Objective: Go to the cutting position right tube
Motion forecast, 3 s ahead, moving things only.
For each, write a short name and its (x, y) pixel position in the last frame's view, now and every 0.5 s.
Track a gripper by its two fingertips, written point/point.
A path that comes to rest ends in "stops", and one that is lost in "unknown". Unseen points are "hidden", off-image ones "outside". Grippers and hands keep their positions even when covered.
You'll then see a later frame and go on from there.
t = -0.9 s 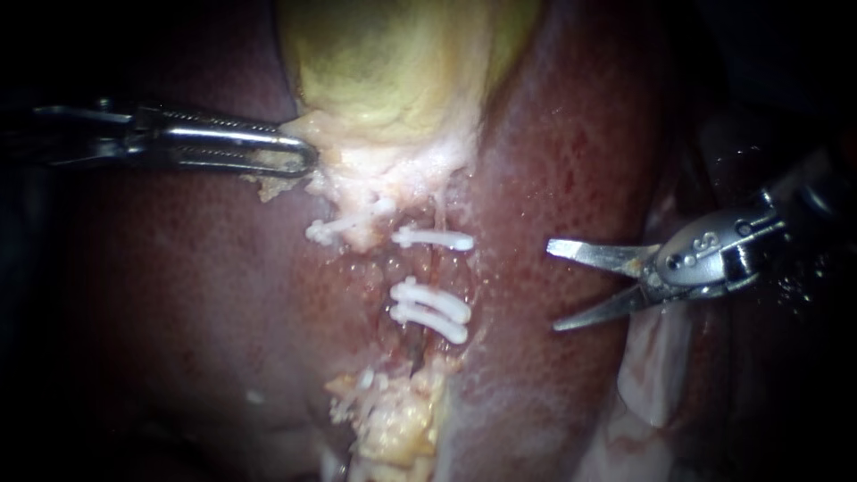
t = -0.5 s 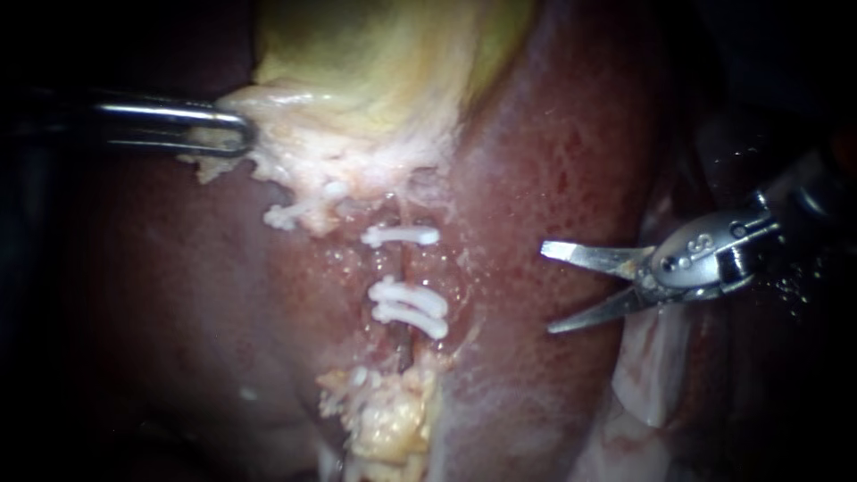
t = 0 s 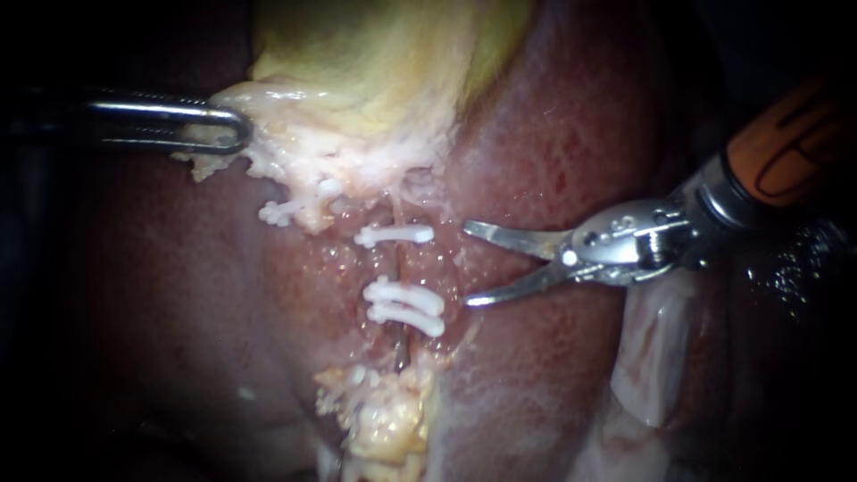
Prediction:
right gripper: (463, 225)/(466, 301) (451, 210)/(459, 274) (420, 228)/(415, 285) (388, 245)/(371, 296) (355, 253)/(347, 312) (327, 254)/(326, 318) (315, 248)/(317, 312)

